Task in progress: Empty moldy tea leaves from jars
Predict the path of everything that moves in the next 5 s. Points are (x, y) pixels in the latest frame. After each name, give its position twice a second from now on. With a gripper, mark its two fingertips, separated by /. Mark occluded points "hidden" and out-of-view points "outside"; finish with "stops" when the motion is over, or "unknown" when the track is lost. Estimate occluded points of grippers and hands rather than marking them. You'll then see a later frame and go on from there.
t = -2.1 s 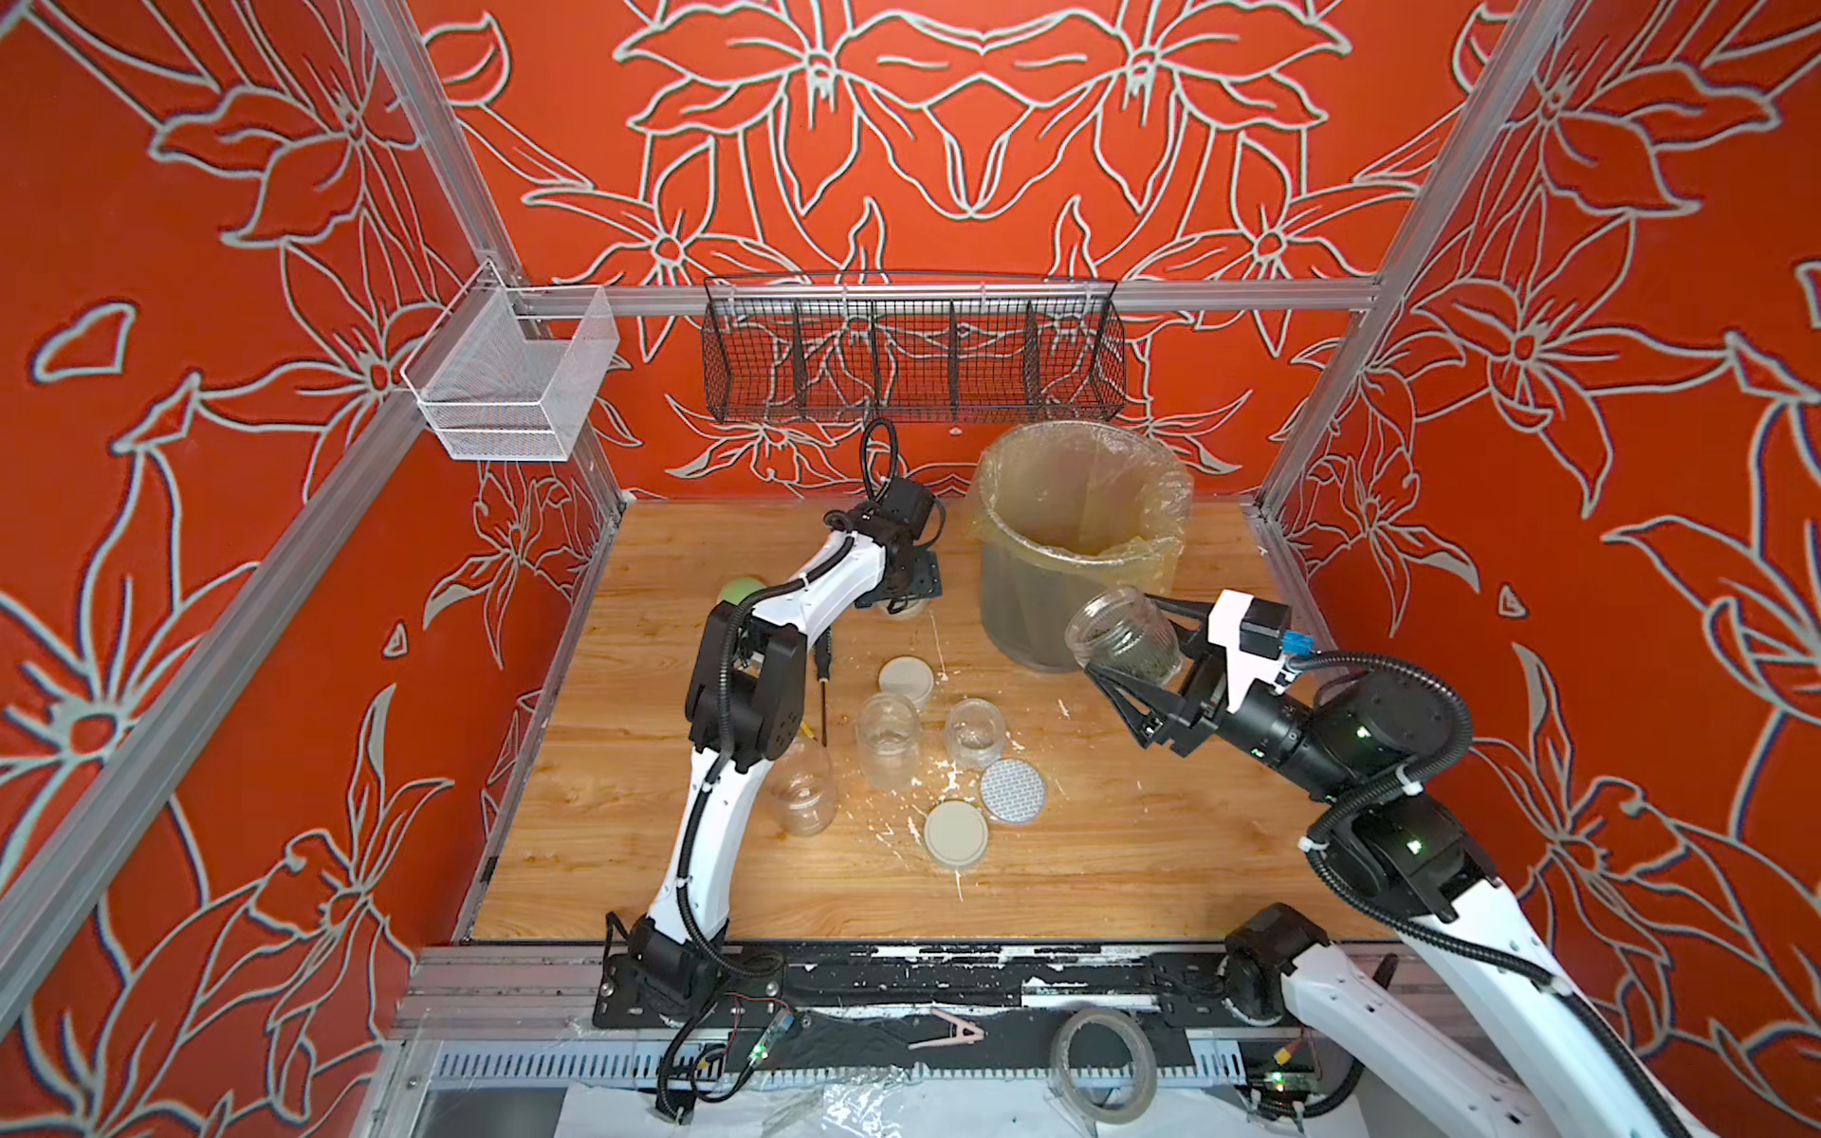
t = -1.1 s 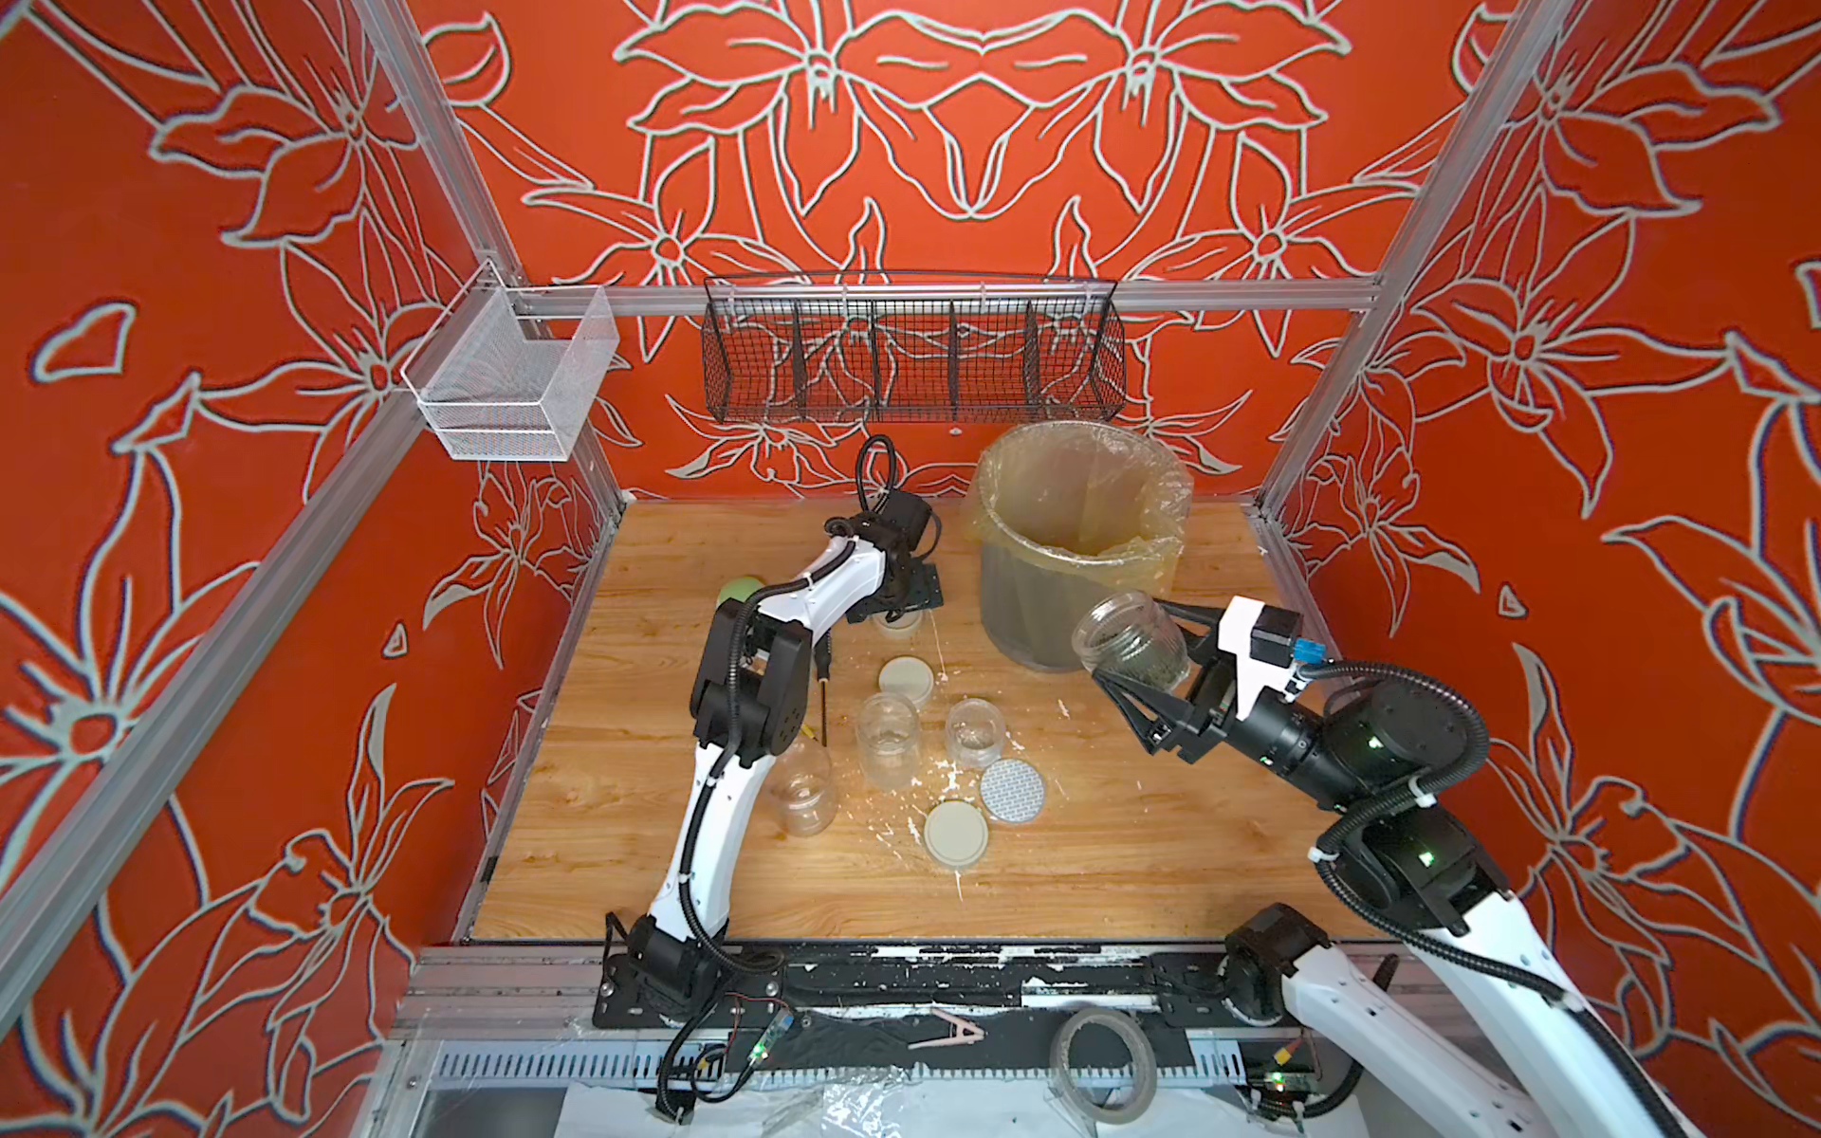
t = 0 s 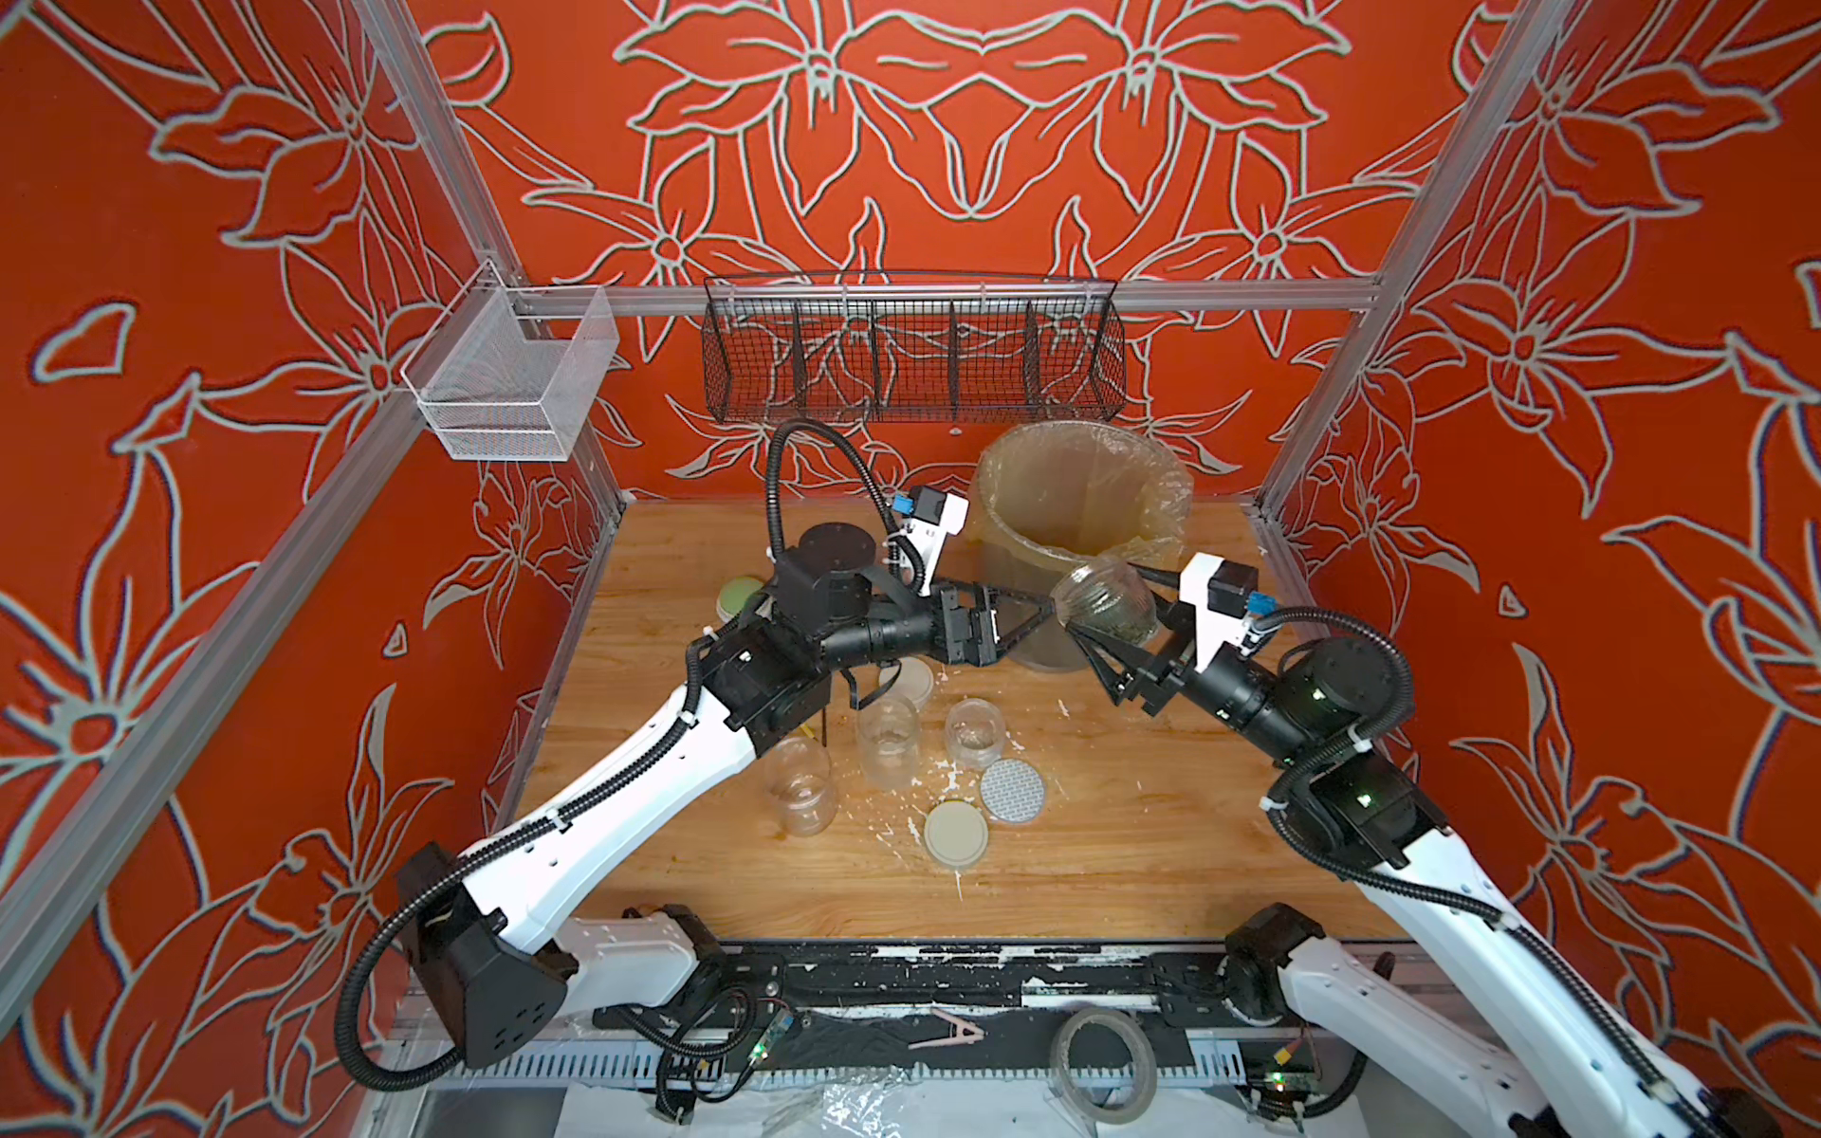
clear glass jar with tea leaves: (1104, 603) (1103, 603) (1102, 603) (1100, 604) (1093, 603) (1086, 594) (1090, 589) (1097, 583) (1117, 552) (1105, 501) (1084, 444)
robot's left gripper: (1003, 599)/(1053, 609) (1051, 592)/(1095, 616) (1073, 584)/(1120, 606) (1084, 579)/(1128, 595) (1061, 583)/(1110, 576) (1056, 578)/(1104, 564) (1058, 573)/(1103, 556) (1059, 567)/(1104, 548) (1046, 540)/(1106, 528) (969, 526)/(1043, 547) (947, 562)/(1024, 598)
robot's right gripper: (1070, 621)/(1114, 568) (1067, 623)/(1106, 563) (1063, 625)/(1101, 564) (1065, 630)/(1103, 568) (1069, 620)/(1117, 552) (1052, 619)/(1099, 550) (1045, 610)/(1091, 541) (1046, 603)/(1090, 535) (1065, 573)/(1116, 510) (1070, 471)/(1133, 427) (1047, 444)/(1104, 428)

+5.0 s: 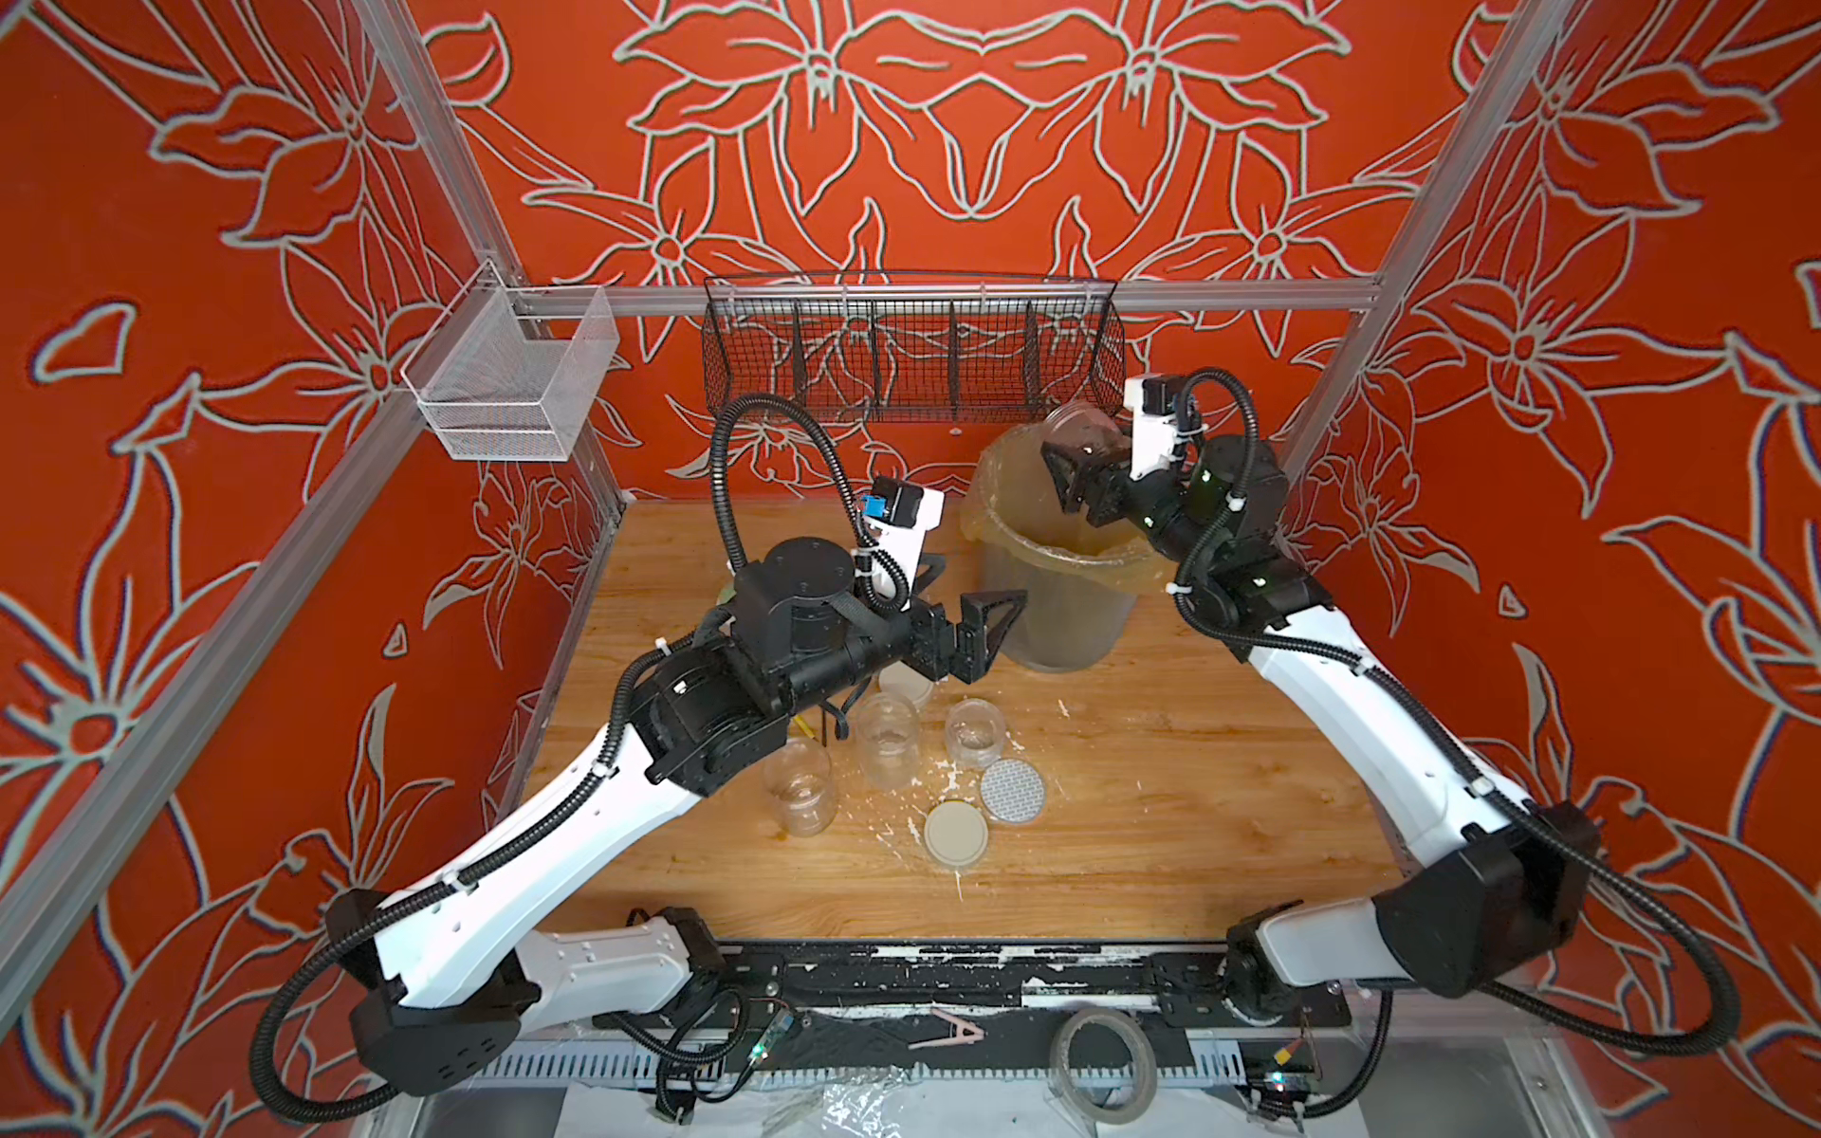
clear glass jar with tea leaves: (1084, 444) (1089, 452) (1094, 460) (1085, 464) (1080, 467) (1081, 473) (1079, 478) (1080, 473) (1084, 452) (1081, 498) (1083, 490)
robot's right gripper: (1047, 444)/(1104, 428) (1040, 468)/(1094, 463) (1049, 469)/(1103, 464) (1055, 446)/(1112, 442) (1044, 470)/(1101, 469) (1054, 454)/(1113, 455) (1043, 484)/(1099, 484) (1055, 474)/(1114, 474) (1051, 453)/(1112, 449) (1069, 505)/(1129, 483) (1061, 497)/(1122, 477)

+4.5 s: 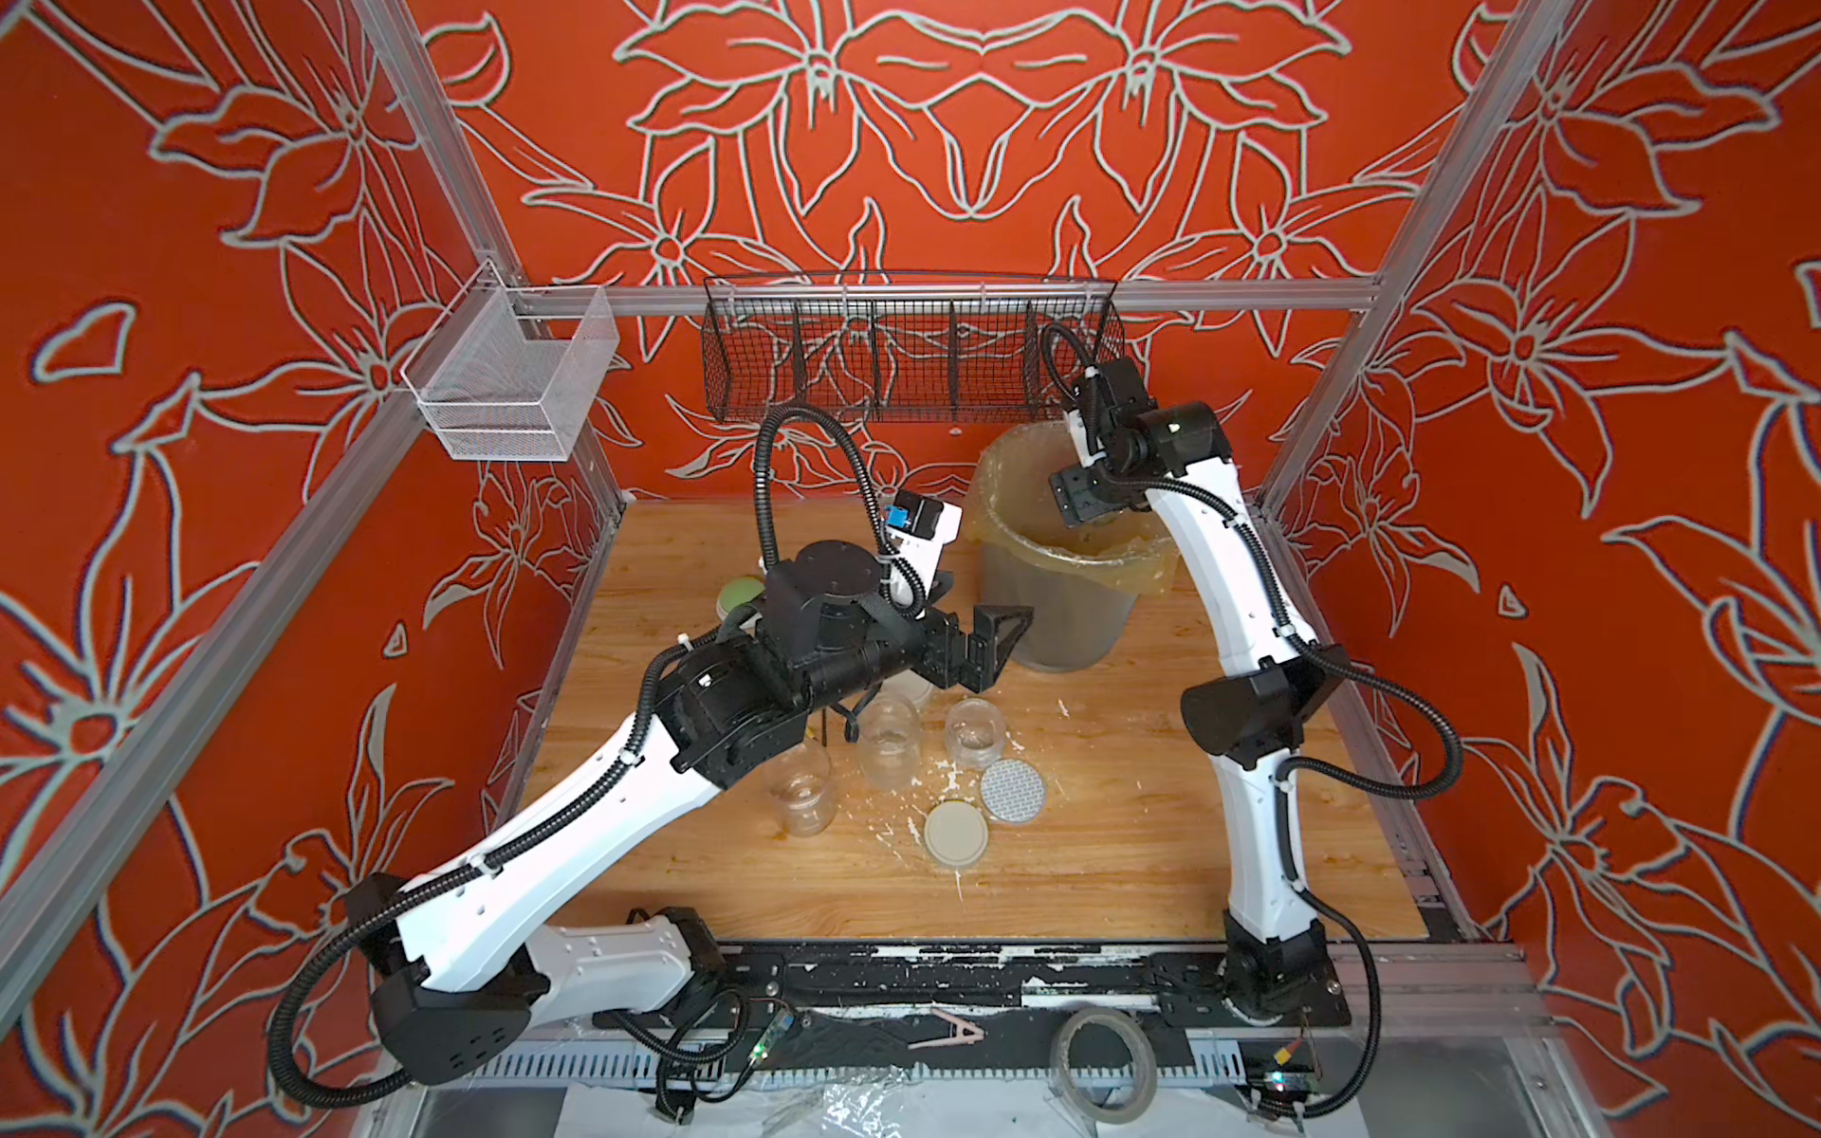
clear glass jar with tea leaves: (1081, 498) (1083, 490) (1087, 478) (1081, 509) (1098, 467) (1108, 473) (1118, 480) (1122, 489) (1121, 497) (1111, 505) (1099, 514)
robot's left gripper: (957, 580)/(1032, 616) (962, 584)/(1037, 620) (965, 584)/(1039, 620) (968, 586)/(1042, 622) (972, 585)/(1046, 621) (1023, 547)/(1074, 629) (1040, 486)/(1075, 577) (988, 401)/(1052, 443) (1058, 502)/(1107, 478) (1076, 507)/(1121, 480) (1084, 505)/(1119, 485)
robot's right gripper: (1069, 505)/(1129, 483) (1061, 497)/(1122, 477) (1062, 484)/(1122, 483) (1061, 518)/(1121, 516) (1069, 465)/(1127, 477) (1086, 448)/(1145, 461) (1075, 476)/(1123, 492) (1100, 496)/(1137, 484) (1083, 514)/(1118, 461) (1070, 529)/(1101, 465) (1062, 541)/(1090, 473)

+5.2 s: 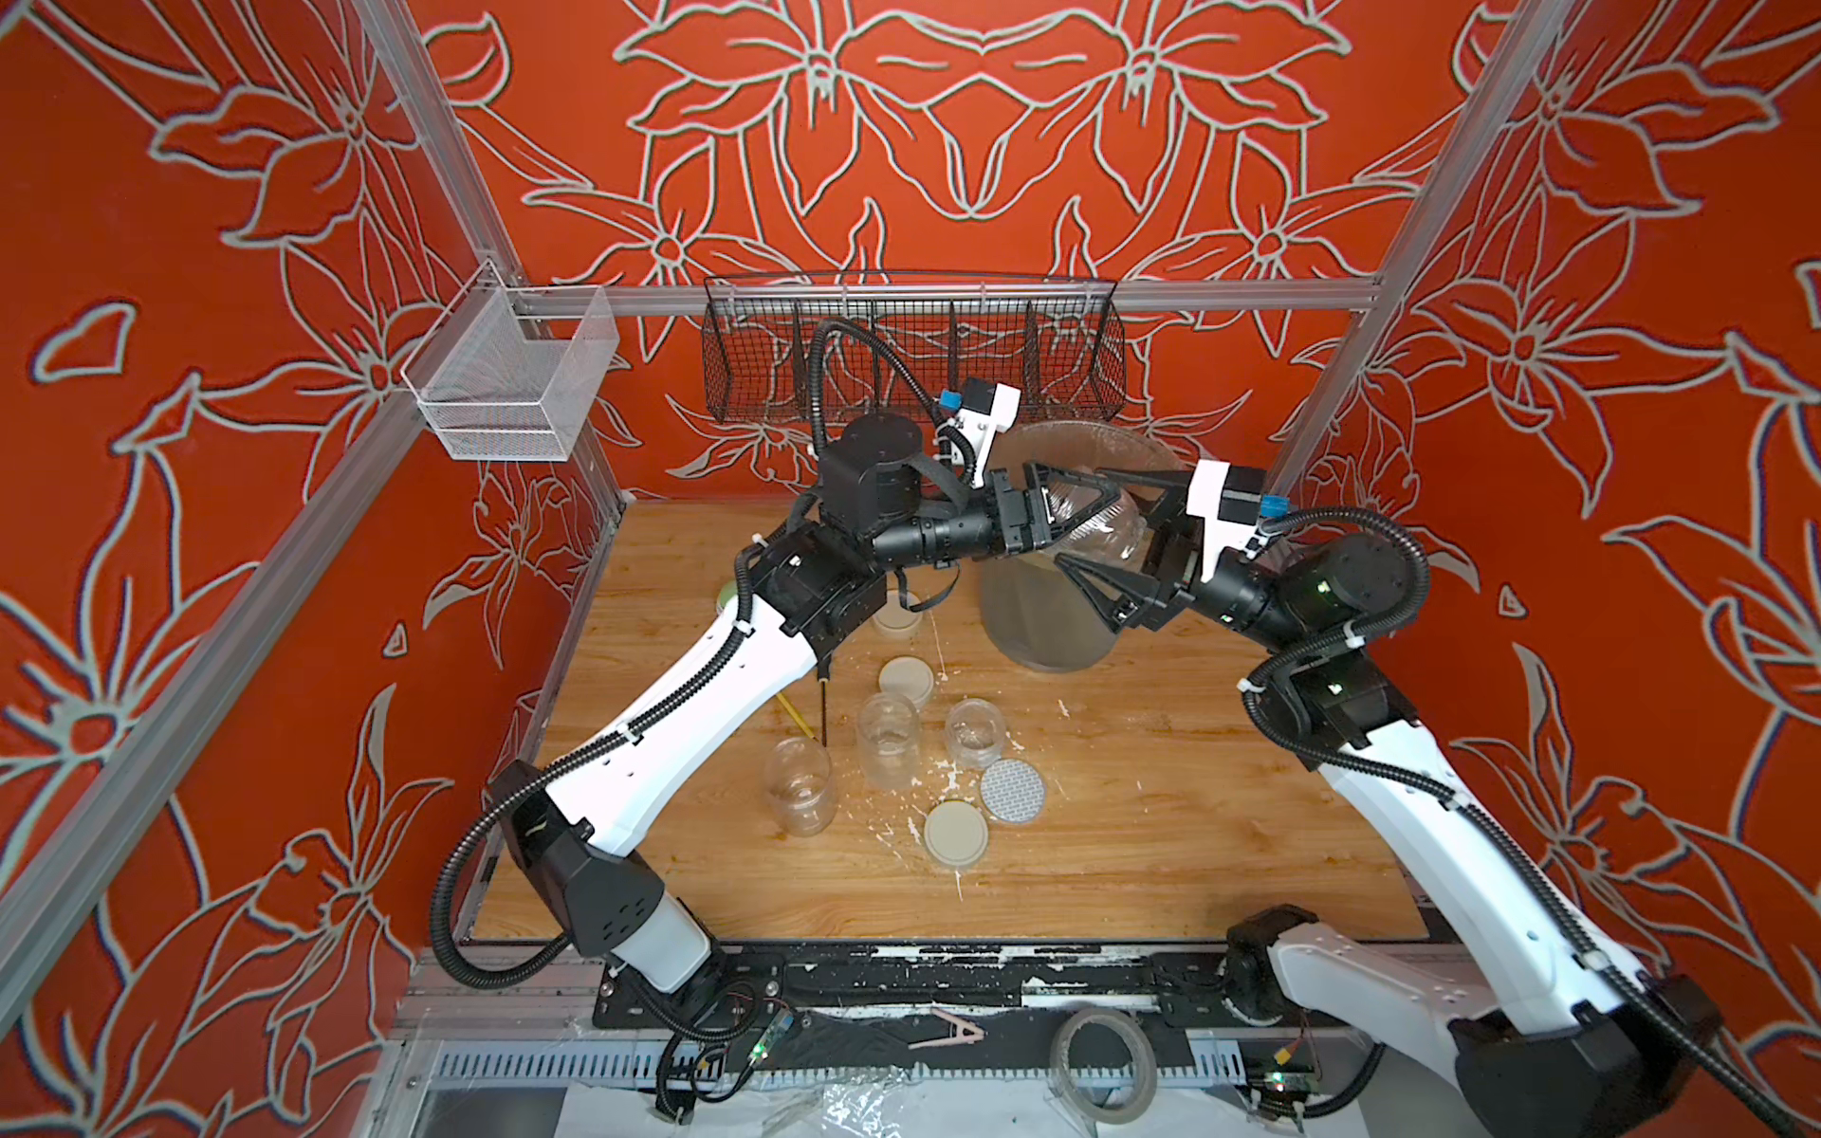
clear glass jar with tea leaves: (1096, 518) (1021, 538) (1033, 734) (1056, 851) (1030, 848) (1016, 839) stops
robot's left gripper: (1077, 507)/(1115, 493) (1005, 505)/(1062, 526) (1031, 690)/(1069, 759) (1054, 812)/(1083, 885) (1031, 818)/(1063, 882) (1024, 807)/(1059, 867) (1017, 804)/(1054, 862) (1007, 797)/(1055, 869) (993, 723)/(1059, 791) (737, 615)/(823, 611) (644, 707)/(721, 683)
robot's right gripper: (1059, 555)/(1094, 476) (1134, 569)/(1191, 505) (1154, 617)/(1222, 618) (1156, 630)/(1226, 635) (1153, 635)/(1223, 640) (1153, 634)/(1222, 640) (1153, 634)/(1222, 640) (1150, 630)/(1219, 637) (1153, 626)/(1222, 634) (1196, 638)/(1281, 654) (1182, 682)/(1261, 694)

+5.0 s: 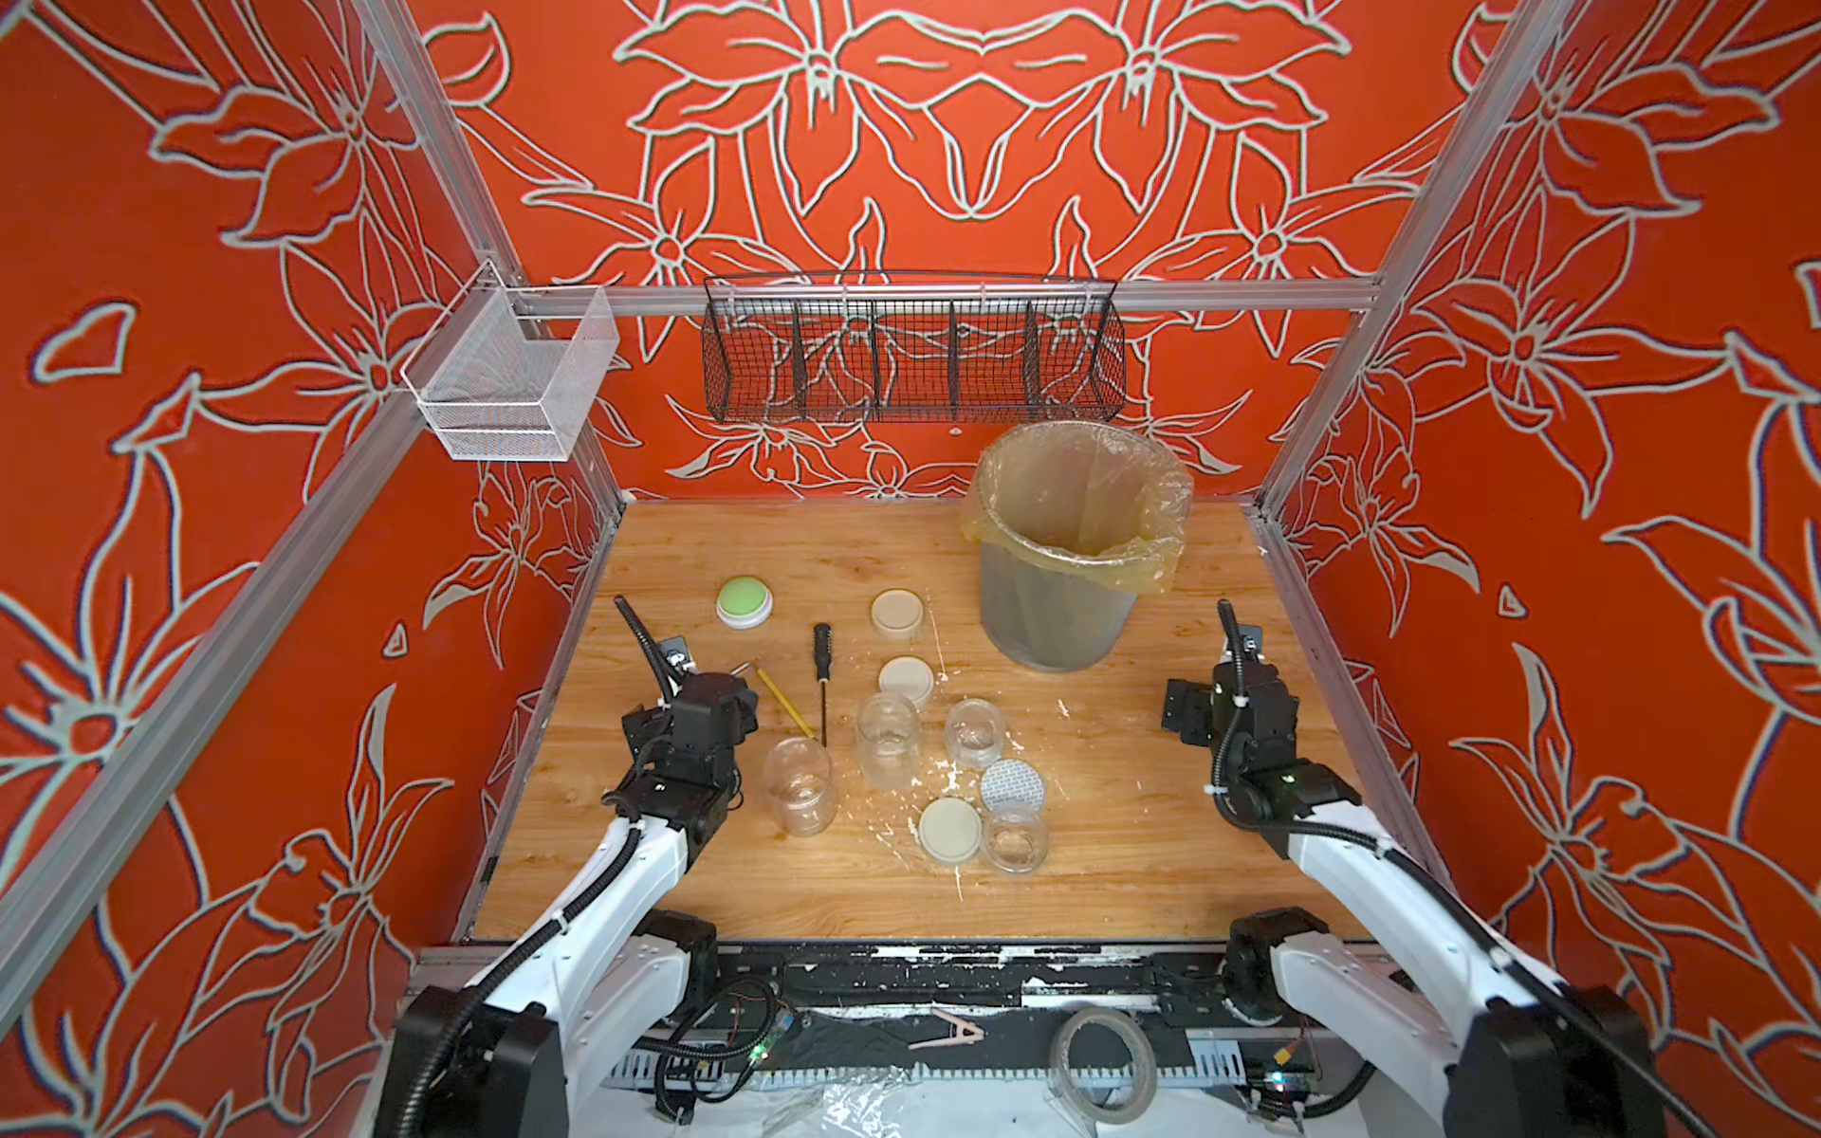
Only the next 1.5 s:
robot's left gripper: (644, 707)/(721, 682) (667, 700)/(738, 683) (709, 677)/(774, 672) (706, 679)/(771, 673)
robot's right gripper: (1182, 682)/(1261, 694) (1146, 669)/(1217, 670) stops

